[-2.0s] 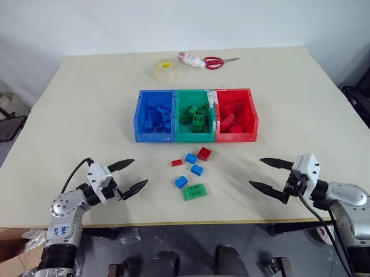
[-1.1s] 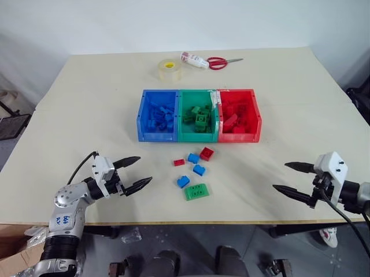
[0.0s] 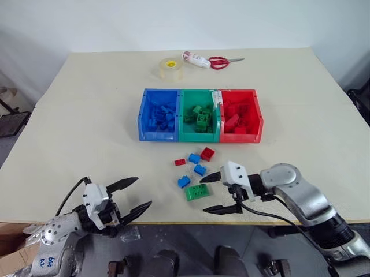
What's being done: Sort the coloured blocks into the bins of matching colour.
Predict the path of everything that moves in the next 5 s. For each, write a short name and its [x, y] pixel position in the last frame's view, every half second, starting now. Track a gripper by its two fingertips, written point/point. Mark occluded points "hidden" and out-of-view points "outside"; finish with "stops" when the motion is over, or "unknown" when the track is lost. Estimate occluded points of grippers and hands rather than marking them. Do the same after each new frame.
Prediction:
large green block: [197, 192] [194, 194] [193, 161] [191, 124] [181, 130] [183, 130] [184, 130] [184, 130] [182, 130] [179, 131] hidden
blue block: [200, 170] [198, 170] [196, 171] [191, 170] [190, 170] [192, 170] [193, 171] [196, 168] [185, 151] [169, 134] [150, 120]
square red block: [208, 154] [205, 154] [203, 153] [198, 154] [197, 153] [198, 153] [198, 153] [198, 152] [196, 153] [193, 154] [191, 154]
blue block: [184, 182] [182, 182] [179, 182] [175, 183] [174, 182] [176, 182] [177, 182] [176, 182] [175, 182] [173, 183] [170, 183]
small flat red block: [180, 162] [177, 162] [175, 163] [170, 163] [169, 163] [171, 163] [172, 163] [172, 163] [170, 163] [167, 164] [165, 165]
blue block: [194, 158] [193, 158] [190, 158] [184, 158] [184, 158] [185, 158] [185, 158] [185, 158] [183, 158] [180, 158] [177, 159]
left gripper: [139, 178]/[153, 201] [136, 177]/[151, 200] [137, 171]/[152, 194] [143, 164]/[157, 188] [145, 166]/[158, 188] [145, 167]/[157, 189] [144, 171]/[157, 194] [144, 169]/[158, 192] [147, 167]/[161, 190] stops
right gripper: [199, 182]/[202, 211] [190, 187]/[192, 204] [194, 155]/[188, 169] [197, 107]/[187, 119] [212, 156]/[208, 181] [212, 160]/[205, 184] [192, 164]/[187, 182] [190, 164]/[187, 174] [179, 146]/[176, 154] [164, 124]/[158, 136] [149, 101]/[137, 116]

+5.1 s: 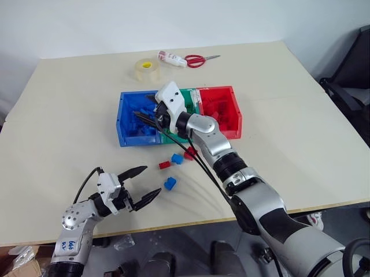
blue block: [146, 117] [147, 132] [148, 133] [150, 133] [149, 132] [148, 132] [149, 132] [150, 132] [151, 131] [154, 131] [155, 131]
square red block: [190, 154] [192, 153] [194, 153] [196, 152] [197, 147] [208, 133] [219, 118] [218, 119] [220, 119] [223, 119] [224, 119]
blue block: [170, 184] [171, 183] [173, 183] [174, 182] [174, 182] [174, 182] [174, 183] [174, 182] [175, 182] [178, 182] [179, 175]
small flat red block: [165, 165] [166, 165] [168, 164] [169, 164] [169, 164] [168, 164] [169, 164] [169, 164] [170, 164] [173, 163] [173, 163]
blue block: [177, 159] [179, 158] [181, 158] [182, 158] [182, 158] [181, 158] [182, 159] [182, 158] [183, 158] [185, 158] [186, 158]
left gripper: [147, 167]/[161, 188] [141, 173]/[154, 196] [134, 180]/[147, 204] [134, 180]/[147, 204] [140, 176]/[154, 200] [143, 175]/[157, 198] [147, 172]/[160, 196] [144, 177]/[157, 200] [150, 177]/[163, 200] [170, 176]/[179, 193] [177, 171]/[180, 179]
right gripper: [146, 96]/[133, 112] [177, 128]/[171, 146] [209, 159]/[208, 178] [206, 152]/[202, 168] [199, 142]/[192, 152] [213, 130]/[203, 140] [229, 116]/[216, 134] [233, 156]/[227, 178] [230, 158]/[226, 181] [227, 156]/[222, 179] [227, 156]/[222, 179]

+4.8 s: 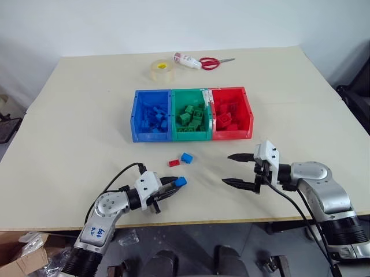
blue block: [180, 182] [173, 157] [153, 117] [154, 122] [155, 123] [155, 123] [154, 123] [154, 123] [156, 122] [155, 122] [153, 122]
small flat red block: [174, 163] [173, 163] [171, 163] [172, 163] [173, 163] [172, 163] [173, 166] [187, 141] [217, 119] [224, 114] [223, 114]
left gripper: [178, 178]/[181, 186] [170, 153]/[175, 160] [146, 117]/[158, 126] [133, 152]/[145, 170] [138, 163]/[150, 185] [167, 156]/[175, 175] [175, 161]/[178, 170] [190, 137]/[191, 144] [215, 115]/[220, 122] [208, 112]/[215, 126] [172, 143]/[179, 161]
right gripper: [227, 158]/[221, 179] [228, 155]/[222, 178] [227, 153]/[220, 176] [226, 154]/[220, 177] [226, 152]/[220, 175] [226, 152]/[220, 175] [227, 153]/[221, 176] [229, 153]/[221, 176] [231, 155]/[223, 177] [234, 153]/[224, 176] [232, 151]/[223, 173]

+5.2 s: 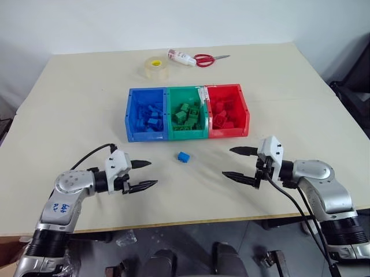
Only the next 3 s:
blue block: [183, 157] [183, 157] [186, 158] [186, 158] [184, 154] [173, 137] [163, 119]
left gripper: [151, 163]/[158, 181] [175, 152]/[183, 168] [185, 153]/[187, 159] [185, 156]/[188, 163] [180, 143]/[191, 164] [170, 129]/[180, 143] [160, 114]/[170, 123]

